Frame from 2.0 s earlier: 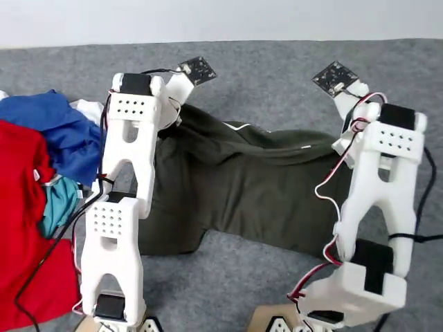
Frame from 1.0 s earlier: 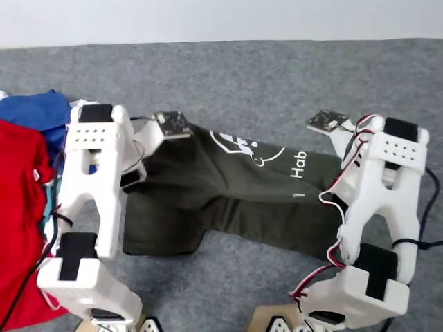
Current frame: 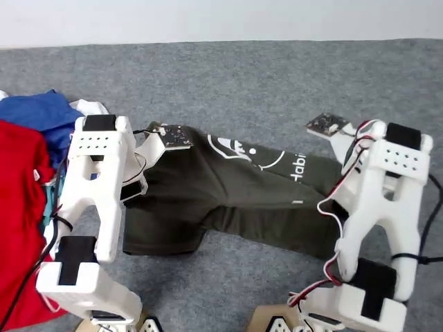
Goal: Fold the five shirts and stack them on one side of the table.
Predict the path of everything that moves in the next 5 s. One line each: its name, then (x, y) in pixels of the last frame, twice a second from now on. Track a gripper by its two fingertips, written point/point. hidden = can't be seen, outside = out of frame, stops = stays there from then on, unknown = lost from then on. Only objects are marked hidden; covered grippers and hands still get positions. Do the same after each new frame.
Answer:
dark green printed T-shirt: (230, 193) (229, 194) (229, 195) (229, 195) (228, 196) (228, 196) (228, 196) (233, 194) (242, 192) stops
left gripper: (134, 203)/(138, 201) (132, 215)/(136, 214) (129, 229)/(134, 228) (126, 230)/(132, 223) (122, 228)/(129, 217) (122, 214)/(122, 207) (121, 200)/(115, 196) (120, 195)/(113, 192) (120, 195)/(113, 192) (96, 196)/(89, 194) (60, 216)/(54, 215)
right gripper: (339, 207)/(343, 205) (337, 221)/(341, 219) (335, 234)/(338, 231) (334, 240)/(342, 235) (332, 242)/(344, 235) (324, 225)/(335, 221) (316, 208)/(326, 206) (321, 195)/(330, 195) (334, 185)/(343, 185) (311, 184)/(320, 182) (272, 189)/(280, 184)

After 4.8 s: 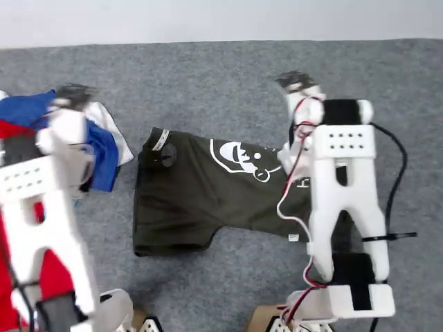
left gripper: (81, 197)/(74, 195) (29, 243)/(23, 245) (25, 261)/(19, 264) (26, 262)/(20, 264) (27, 263)/(21, 265) (28, 263)/(22, 265) (29, 264)/(23, 266) (30, 264)/(24, 266) (31, 264)/(25, 266) (33, 261)/(27, 263) (41, 257)/(34, 259)
right gripper: (298, 184)/(307, 181) (233, 196)/(239, 190) (189, 221)/(193, 214) (181, 233)/(185, 222) (173, 246)/(178, 231) (171, 248)/(175, 234) (172, 243)/(176, 234) (174, 239)/(176, 233) (181, 214)/(183, 210) (193, 194)/(195, 190) (197, 179)/(199, 176)

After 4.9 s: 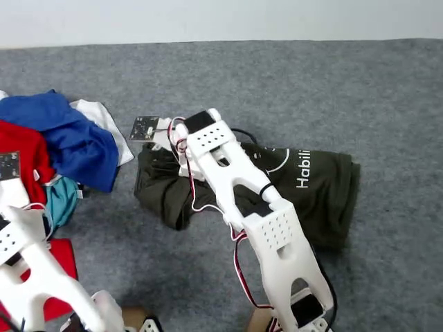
left gripper: (39, 258)/(33, 260) (46, 255)/(40, 257) (48, 254)/(42, 255) (50, 253)/(44, 255) (50, 253)/(44, 255) (50, 253)/(44, 255) (50, 253)/(44, 255) (53, 255)/(47, 257) (53, 255)/(47, 257) (53, 255)/(47, 257) (57, 258)/(51, 259)
right gripper: (195, 181)/(198, 177) (202, 173)/(205, 170) (208, 169)/(212, 165) (213, 166)/(221, 160) (201, 171)/(208, 164) (192, 176)/(199, 169) (190, 206)/(195, 197) (199, 203)/(203, 196) (211, 191)/(215, 183) (203, 192)/(207, 185) (202, 202)/(204, 192)

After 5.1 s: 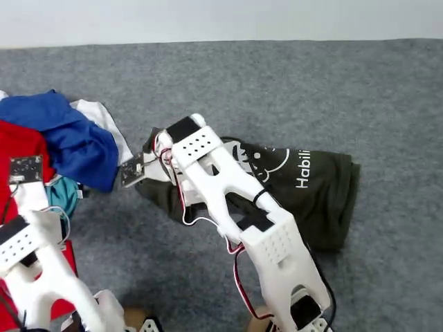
left gripper: (58, 258)/(52, 259) (63, 257)/(57, 259) (72, 252)/(66, 252) (75, 250)/(69, 251) (79, 249)/(73, 249) (81, 248)/(75, 248) stops
right gripper: (201, 204)/(204, 194) (206, 199)/(208, 194) (231, 177)/(234, 172) (217, 183)/(221, 176) (203, 188)/(207, 180) (195, 192)/(199, 183) (192, 186)/(195, 178) (185, 171)/(188, 161) (184, 162)/(187, 152) (181, 166)/(186, 157) (169, 172)/(176, 164)

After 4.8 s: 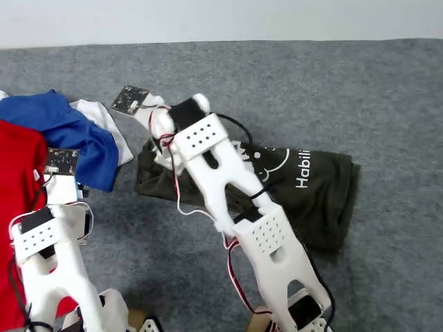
left gripper: (82, 250)/(76, 250) (84, 251)/(78, 251) (85, 252)/(79, 252) (85, 252)/(79, 252) (85, 252)/(79, 252) (93, 241)/(87, 241) (93, 241)/(87, 241) (95, 237)/(89, 236) (111, 216)/(104, 214) (135, 193)/(128, 188) (160, 169)/(152, 161)
right gripper: (170, 174)/(178, 165) (167, 170)/(172, 162) (166, 166)/(170, 160) (179, 162)/(181, 157) (185, 158)/(188, 154) (184, 156)/(190, 149) (191, 168)/(197, 161) (203, 176)/(208, 169) (251, 157)/(258, 151) (294, 187)/(301, 184) (337, 217)/(345, 217)

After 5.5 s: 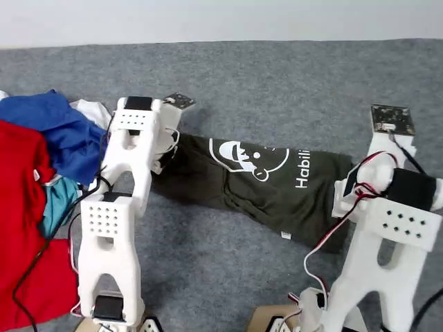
left gripper: (155, 176)/(152, 167) (147, 189)/(145, 180) (165, 182)/(163, 173) (191, 196)/(192, 188) (206, 207)/(209, 200) (199, 209)/(201, 202) (188, 207)/(190, 199) (98, 195)/(90, 193) (67, 220)/(59, 220) (63, 237)/(54, 238) (67, 243)/(59, 244)
right gripper: (342, 224)/(350, 225) (342, 224)/(350, 225) (340, 223)/(347, 224) (334, 223)/(342, 224) (332, 223)/(339, 223) (332, 223)/(339, 223) (332, 223)/(339, 223) (326, 213)/(334, 213) (327, 205)/(336, 205) (329, 194)/(338, 194) (331, 178)/(340, 179)

